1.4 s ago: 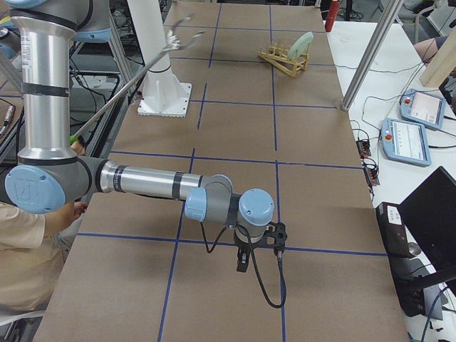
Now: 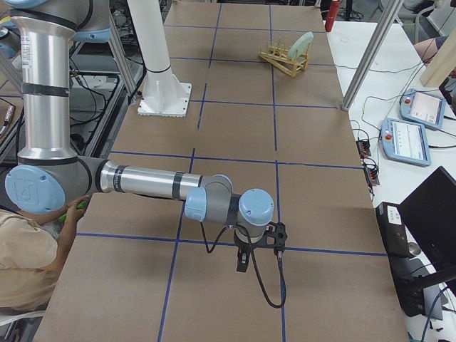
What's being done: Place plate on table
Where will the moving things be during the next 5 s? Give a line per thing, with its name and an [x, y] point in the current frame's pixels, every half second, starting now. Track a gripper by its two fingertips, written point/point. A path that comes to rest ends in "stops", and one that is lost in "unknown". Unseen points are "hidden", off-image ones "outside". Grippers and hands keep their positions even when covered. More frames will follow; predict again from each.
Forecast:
pale green plate: [300, 46] [300, 46] [300, 46] [300, 46] [300, 46] [301, 45] [303, 45] [306, 44] [295, 48] [268, 57] [242, 65]
right gripper: outside outside [293, 23]/[303, 19] [297, 27]/[306, 24] [301, 31]/[309, 30] [306, 35]/[312, 34] [309, 34]/[314, 34] [312, 33]/[315, 33] [302, 38]/[304, 39] [278, 51]/[279, 53] [254, 64]/[255, 67]

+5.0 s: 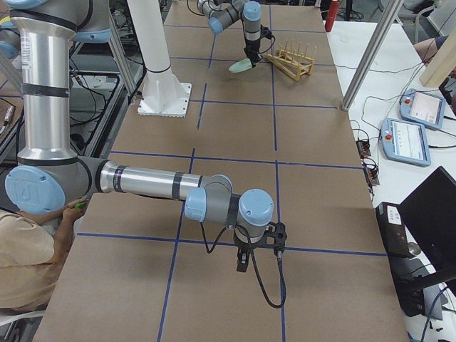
pale green plate: [242, 66] [239, 73] [237, 78] stops
right gripper: [253, 64]/[254, 67] [250, 79]/[254, 78] [256, 78]/[260, 75] [279, 46]/[281, 43] outside outside outside outside outside outside outside

